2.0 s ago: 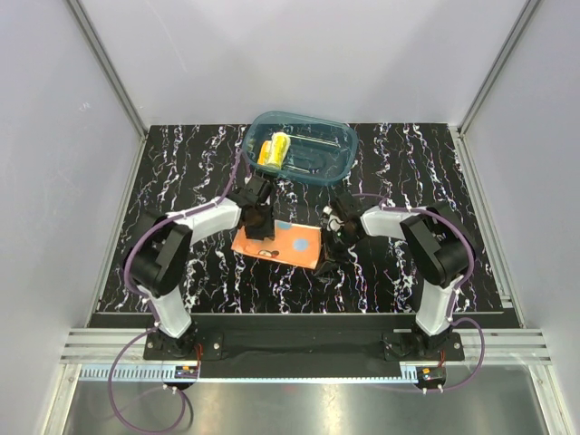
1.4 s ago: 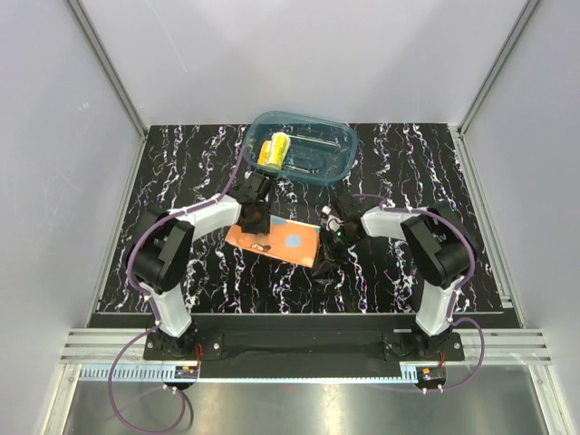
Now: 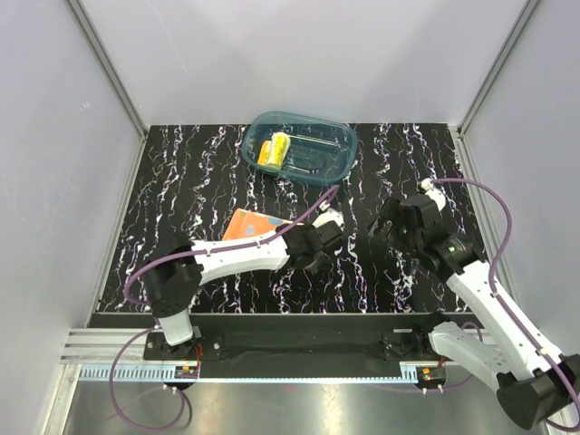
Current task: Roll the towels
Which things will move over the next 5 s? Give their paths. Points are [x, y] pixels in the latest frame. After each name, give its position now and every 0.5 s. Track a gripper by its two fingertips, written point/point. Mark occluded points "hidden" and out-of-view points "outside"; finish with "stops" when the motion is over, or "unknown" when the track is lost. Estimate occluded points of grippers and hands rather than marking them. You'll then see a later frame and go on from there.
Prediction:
orange towel with blue dots: [270, 237] [271, 236] [272, 235] [271, 235] [268, 236] [267, 237] [268, 237] [273, 241] [278, 246] [276, 248] [271, 248]
robot's left gripper: [301, 253]/[311, 259] [309, 256]/[320, 262] [306, 260]/[318, 267] [308, 260]/[310, 261] [301, 263]/[301, 263] [300, 257]/[300, 257] [299, 256]/[299, 256] [299, 262]/[299, 262] [307, 268]/[307, 268] [289, 268]/[289, 268] [276, 267]/[276, 267]
robot's right gripper: [370, 227]/[398, 240] [372, 230]/[400, 243] [373, 232]/[401, 245] [368, 234]/[396, 246] [332, 236]/[356, 248] [309, 240]/[323, 251] [308, 240]/[308, 240] [309, 229]/[317, 234] [325, 228]/[332, 230] [332, 219]/[340, 221] [330, 222]/[337, 223]

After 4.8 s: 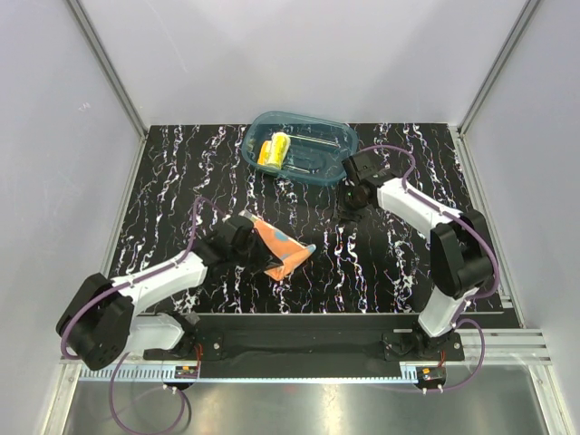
orange towel with blue dots: [274, 247] [268, 248] [264, 248] [263, 247] [263, 245] [263, 245] [262, 245] [261, 245] [261, 245] [257, 248] [258, 250]
robot's left gripper: [281, 262]/[281, 262] [270, 270]/[270, 270] [264, 271]/[264, 271] [263, 268]/[263, 268] [261, 267]/[261, 267] [253, 265]/[255, 264] [253, 253]/[264, 254] [270, 256]/[286, 263] [263, 266]/[280, 275] [267, 269]/[282, 277] [274, 268]/[285, 274]
robot's right gripper: [332, 221]/[339, 223] [321, 227]/[326, 228] [294, 254]/[294, 254] [284, 261]/[284, 261] [277, 258]/[277, 258] [279, 262]/[279, 262] [280, 262]/[280, 262] [280, 262]/[280, 262] [280, 262]/[280, 262] [285, 249]/[285, 249] [287, 245]/[287, 245]

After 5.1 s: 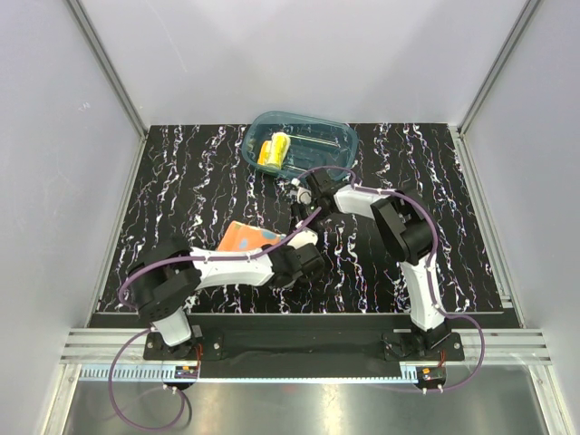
orange towel with blue dots: [258, 251] [261, 250] [267, 251] [278, 257] [282, 263] [277, 264] [270, 263] [264, 264] stops
robot's left gripper: [275, 268]/[285, 273] [277, 268]/[282, 271] [287, 270]/[291, 272] [300, 276]/[303, 277] [299, 279]/[302, 279] [290, 279]/[292, 278] [281, 276]/[282, 275] [271, 281]/[272, 279] stops
robot's right gripper: [286, 244]/[286, 244] [291, 242]/[291, 242] [301, 241]/[301, 241] [329, 231]/[330, 231] [335, 230]/[339, 232] [337, 234]/[343, 236] [329, 240]/[338, 244] [297, 256]/[310, 259] [283, 263]/[298, 265] [274, 264]/[286, 264] [277, 263]/[280, 264]

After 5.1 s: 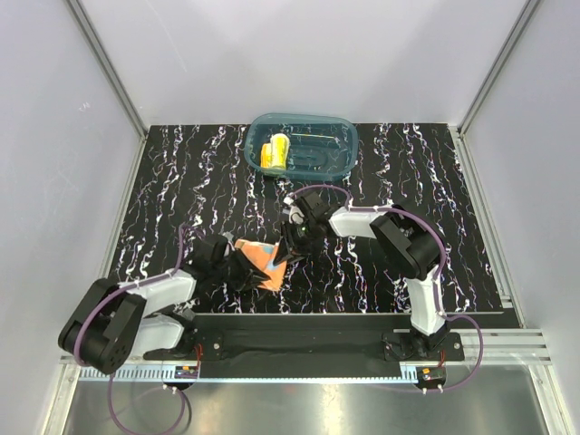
orange towel with blue dots: [259, 264] [262, 261] [268, 265] [269, 269] [269, 269] [270, 269] [278, 266] stops
robot's left gripper: [266, 279]/[268, 277] [244, 281]/[252, 277] [269, 273]/[281, 276] [280, 279]/[294, 286] [278, 280]/[293, 288] [280, 284]/[285, 286] [285, 281]/[288, 283] [288, 280]/[291, 282] [281, 284]/[284, 285] stops
robot's right gripper: [276, 263]/[280, 264] [281, 261]/[285, 262] [284, 266]/[290, 266] [287, 270]/[293, 269] [286, 270]/[294, 269] [284, 269]/[294, 268] [298, 270]/[309, 270] [306, 263]/[324, 265] [318, 251]/[338, 253] [331, 245]/[351, 248] [330, 248]/[349, 252]

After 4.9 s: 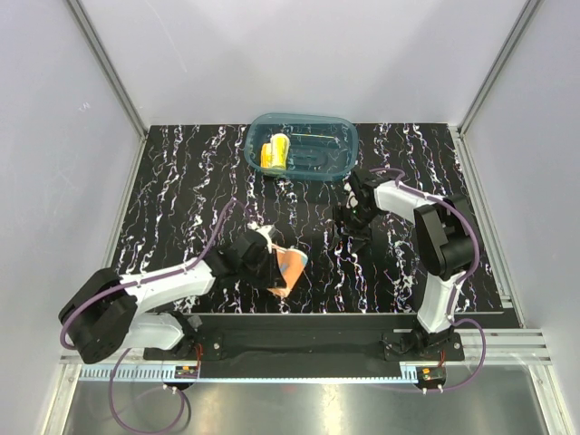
orange towel with blue dots: [282, 268] [280, 268] [276, 266] stops
robot's left gripper: [282, 284]/[285, 284] [281, 281]/[283, 280] [274, 280]/[276, 279] [272, 281]/[273, 279] [271, 282]/[272, 280] [260, 282]/[268, 275] [251, 266]/[265, 264] [274, 275]/[289, 279] [275, 277]/[289, 282] [269, 276]/[284, 282] [271, 277]/[282, 282]
robot's right gripper: [331, 248]/[350, 252] [322, 250]/[339, 255] [304, 257]/[317, 262] [286, 267]/[296, 269] [280, 271]/[284, 271] [279, 270]/[282, 270] [283, 269]/[286, 269] stops

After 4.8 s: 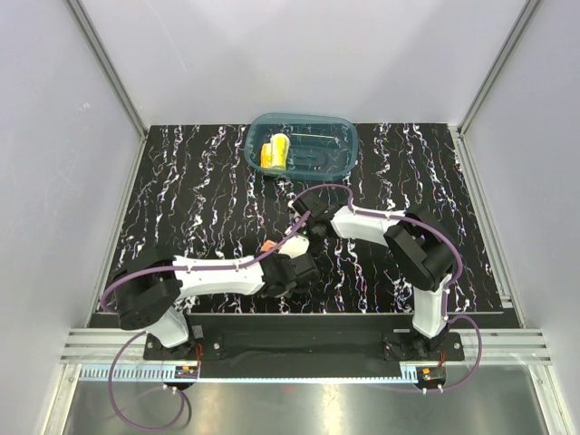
orange towel with blue dots: [275, 266] [275, 266] [277, 267] [281, 268] [285, 268] [281, 264] [272, 260] [265, 259] [263, 259] [259, 258] [257, 255]
robot's left gripper: [269, 276]/[283, 282] [272, 278]/[281, 281] [273, 278]/[281, 281] [275, 280]/[281, 282] [280, 281]/[286, 283] [278, 276]/[284, 275] [266, 272]/[269, 269] [260, 273]/[262, 269] [259, 274]/[261, 269] [256, 273]/[259, 267] [242, 272]/[252, 264]
robot's right gripper: [285, 269]/[289, 270] [284, 270]/[296, 270] [291, 255]/[307, 256] [297, 253]/[314, 254] [313, 233]/[330, 235] [317, 244]/[333, 246] [303, 249]/[317, 253] [277, 266]/[290, 268] [265, 262]/[277, 263] [262, 259]/[265, 259] [262, 256]/[265, 256]

